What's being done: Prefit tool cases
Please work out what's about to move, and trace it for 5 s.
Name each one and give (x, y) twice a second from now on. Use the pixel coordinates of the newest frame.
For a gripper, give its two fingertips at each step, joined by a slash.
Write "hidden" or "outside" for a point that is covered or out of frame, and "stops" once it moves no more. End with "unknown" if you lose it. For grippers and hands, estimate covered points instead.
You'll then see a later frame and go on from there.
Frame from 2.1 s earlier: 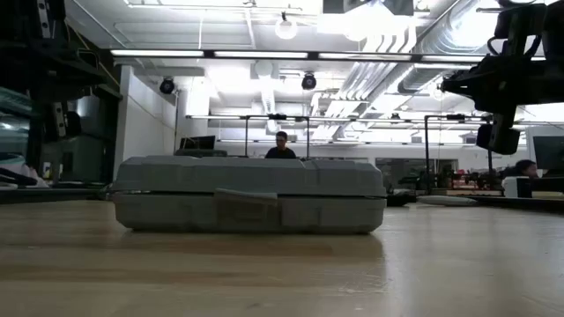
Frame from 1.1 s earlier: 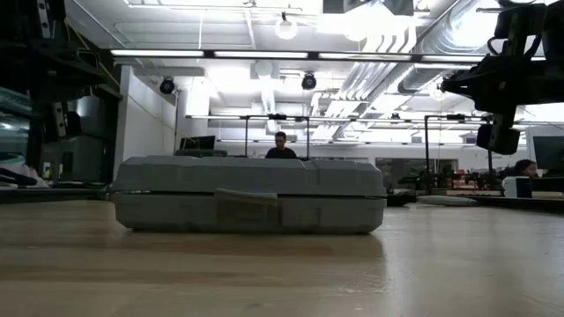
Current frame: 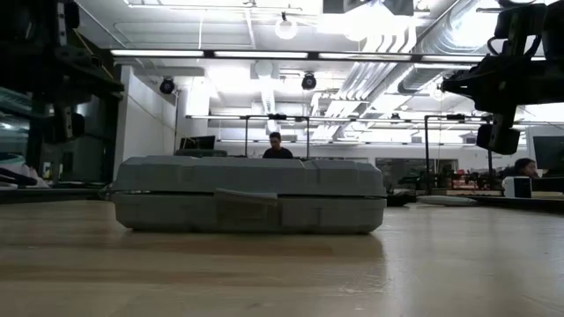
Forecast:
gray plastic tool case: (249, 195) (249, 195) (249, 195) (249, 195) (249, 195) (249, 195) (249, 195) (249, 195) (250, 196) (261, 195) (286, 193)
robot's left gripper: (122, 90)/(122, 90) (140, 90)/(140, 90) (148, 96)/(148, 96) (169, 19)/(169, 19) outside outside (208, 43)/(208, 43) outside outside outside outside
robot's right gripper: (446, 89)/(446, 89) (439, 94)/(439, 94) (428, 97)/(428, 97) (431, 5)/(431, 5) outside (332, 49)/(332, 49) (303, 73)/(303, 73) (306, 71)/(306, 71) (267, 133)/(267, 133) (288, 190)/(288, 190) (312, 143)/(312, 143)

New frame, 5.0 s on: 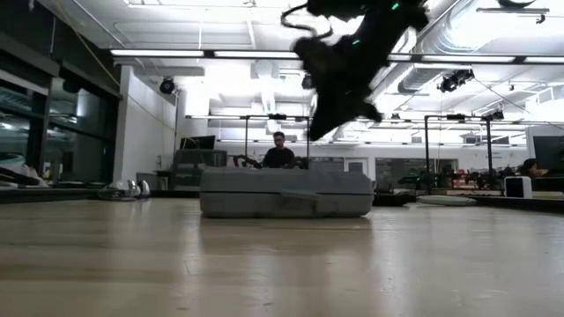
gray plastic tool case: (286, 193) (286, 193) (243, 192) (243, 192) (243, 192) (253, 191) (256, 179) (259, 168) stops
red tape measure: hidden hidden hidden hidden hidden hidden (309, 172) (306, 153) (301, 148) stops
black electrical tape roll: hidden hidden hidden hidden hidden hidden (195, 161) (203, 139) (210, 137) (217, 138) (225, 142)
robot's left gripper: outside outside (179, 8)/(179, 8) (128, 163)/(128, 163) (151, 200)/(151, 200) (168, 188)/(168, 188) (174, 160)/(174, 160) (187, 132)/(187, 132) (196, 132)/(196, 132) (208, 131)/(208, 131) (222, 136)/(222, 136)
robot's right gripper: (312, 143)/(312, 143) (376, 199)/(376, 199) (344, 175)/(344, 175) (347, 179)/(347, 179) (348, 185)/(348, 185) (339, 185)/(339, 185) (339, 159)/(339, 159) (328, 135)/(328, 135) (320, 132)/(320, 132) (315, 128)/(315, 128) (315, 125)/(315, 125)

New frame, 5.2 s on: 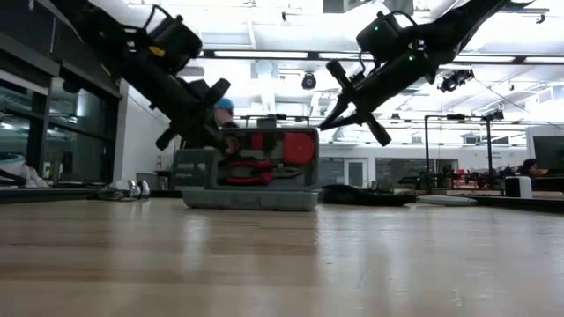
gray plastic tool case: (256, 170) (256, 180) (256, 190) (256, 200) (246, 204) (244, 205) (244, 205) (244, 205) (245, 206) (256, 207) (255, 208)
robot's left gripper: (228, 150)/(228, 150) (229, 175)/(229, 175) (232, 175)/(232, 175) (217, 202)/(217, 202) (202, 188)/(202, 188) (225, 83)/(225, 83) (243, 128)/(243, 128) (259, 179)/(266, 175) (254, 198)/(264, 197) (257, 207)/(259, 207) (288, 132)/(288, 132)
robot's right gripper: (319, 129)/(319, 129) (329, 142)/(329, 142) (324, 149)/(324, 149) (307, 195)/(307, 195) (320, 189)/(320, 189) (324, 89)/(324, 89) (376, 80)/(376, 80) (377, 99)/(377, 99) (375, 108)/(375, 108) (375, 133)/(375, 133) (368, 128)/(368, 128)

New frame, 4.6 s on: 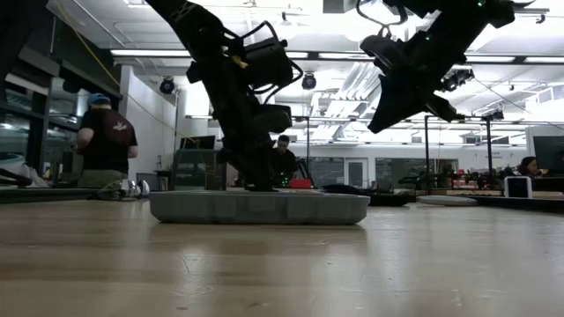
gray plastic tool case: (259, 208) (254, 208) (252, 208) (252, 208) (252, 208) (252, 208) (252, 208) (263, 208) (273, 207) (284, 207) (296, 207)
red tape measure: hidden (312, 135) (318, 156) (303, 179) (291, 186) (291, 186) (291, 186) (291, 186) (291, 186) (291, 186) hidden
robot's left gripper: (260, 205)/(261, 205) (293, 115)/(293, 115) (296, 123)/(296, 123) (310, 146)/(312, 145) (308, 145)/(316, 134) (265, 166)/(273, 162) (219, 172)/(221, 169) (204, 178)/(201, 177) (201, 203)/(199, 204) (199, 201)/(199, 201) (209, 146)/(209, 146)

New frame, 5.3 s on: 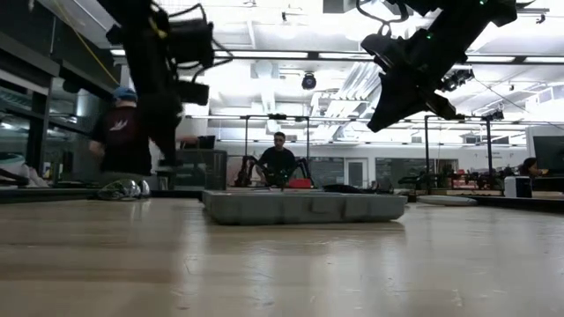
black electrical tape roll: (170, 163) (142, 194) (144, 201) stops
robot's left gripper: (173, 165)/(173, 165) (146, 193)/(147, 194) (149, 193)/(153, 192) (207, 156)/(211, 150) (238, 163)/(242, 158) (241, 182)/(244, 181) (230, 190)/(234, 188) (220, 214)/(223, 215) (224, 205)/(225, 205) (242, 132)/(243, 131) (193, 161)/(193, 161)
robot's right gripper: (372, 130)/(372, 130) (372, 130)/(372, 130) (372, 130)/(372, 130) (371, 130)/(371, 130) (368, 136)/(368, 136) (343, 144)/(343, 144) (344, 144)/(344, 144) (346, 146)/(346, 146) (347, 147)/(347, 147) (349, 148)/(349, 148) (351, 149)/(351, 149)

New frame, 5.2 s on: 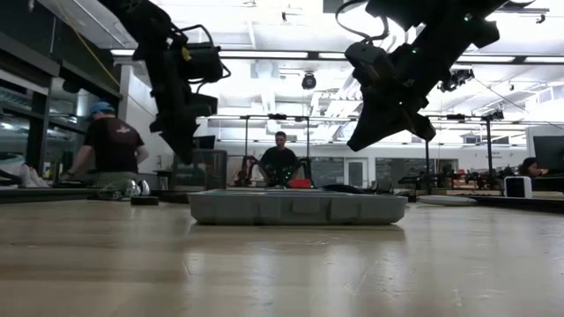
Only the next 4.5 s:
gray plastic tool case: (297, 207) (297, 207) (297, 207) (297, 207) (297, 207) (284, 207) (273, 207) (242, 206) stops
robot's left gripper: (189, 165)/(189, 165) (225, 151)/(226, 151) (257, 128)/(258, 127) (270, 153)/(270, 152) (250, 178)/(248, 173) (227, 224)/(223, 227) (215, 210)/(215, 210) (238, 182)/(238, 181) (240, 180)/(240, 178) (240, 182)/(237, 172)
robot's right gripper: (352, 148)/(352, 148) (353, 150)/(353, 150) (353, 149)/(353, 149) (352, 149)/(352, 149) (352, 149)/(352, 149) (354, 150)/(354, 150) (355, 151)/(355, 151) (349, 146)/(349, 146) (318, 173)/(318, 173) (318, 214)/(318, 214)

